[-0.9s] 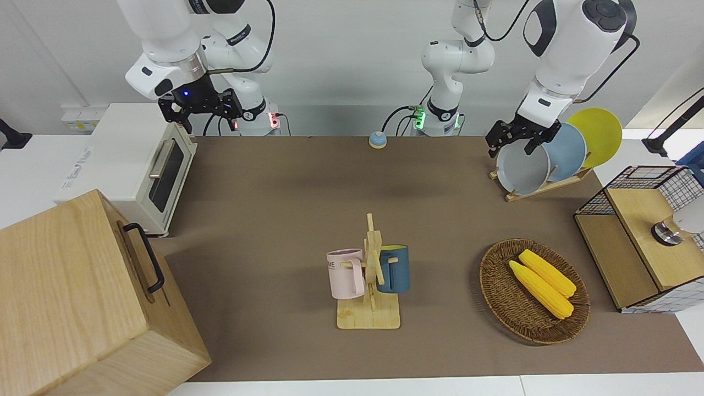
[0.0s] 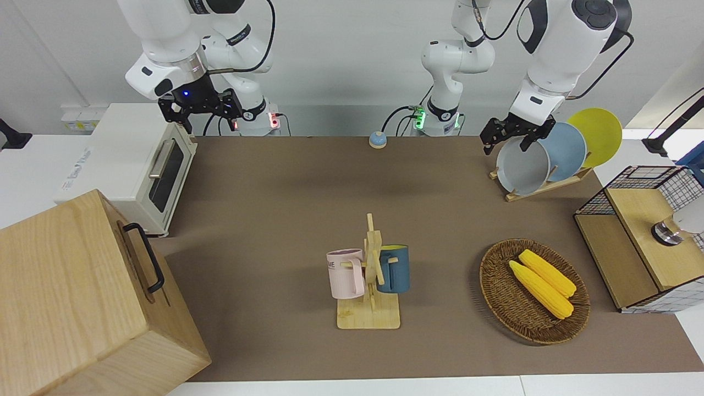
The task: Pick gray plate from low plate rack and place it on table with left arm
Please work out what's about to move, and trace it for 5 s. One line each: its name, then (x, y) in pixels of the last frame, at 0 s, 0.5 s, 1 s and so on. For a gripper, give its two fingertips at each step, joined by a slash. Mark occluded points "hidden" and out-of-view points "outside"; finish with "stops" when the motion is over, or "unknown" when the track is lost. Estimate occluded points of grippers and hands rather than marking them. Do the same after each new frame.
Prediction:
gray plate: (523, 167) (523, 167) (523, 167) (523, 167) (523, 167) (523, 167) (523, 166) (525, 164) (535, 153) (547, 137) (537, 136)
robot's left gripper: (488, 153)/(522, 149) (514, 151)/(549, 141) (538, 144)/(571, 131) (541, 151)/(572, 139) (533, 152)/(561, 145) (527, 156)/(539, 153) (530, 156)/(534, 155) (532, 155)/(536, 154) (545, 141)/(548, 141) (556, 124)/(560, 123) (548, 123)/(552, 122)

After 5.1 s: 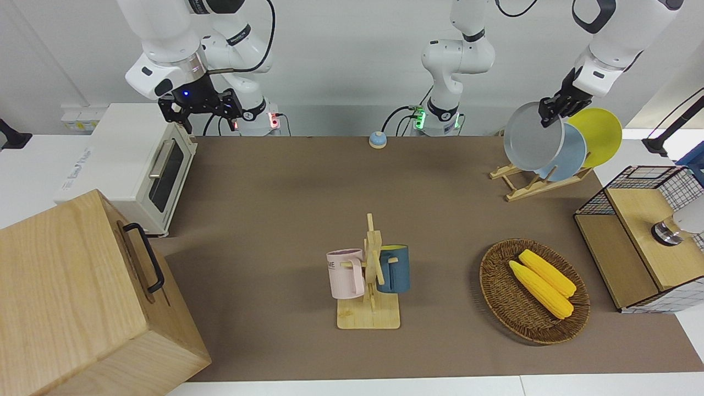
gray plate: (533, 136) (490, 149) (468, 163) (452, 174) (445, 178) (442, 183) (442, 188) (440, 193) (437, 200) stops
robot's left gripper: (542, 125)/(545, 125) (499, 140)/(502, 140) (475, 157)/(478, 157) (461, 168)/(463, 168) (454, 173)/(457, 173) (454, 177)/(457, 177) (448, 178)/(461, 178) (445, 177)/(468, 176) (465, 176)/(493, 175) (493, 167)/(524, 165) (497, 164)/(529, 161)

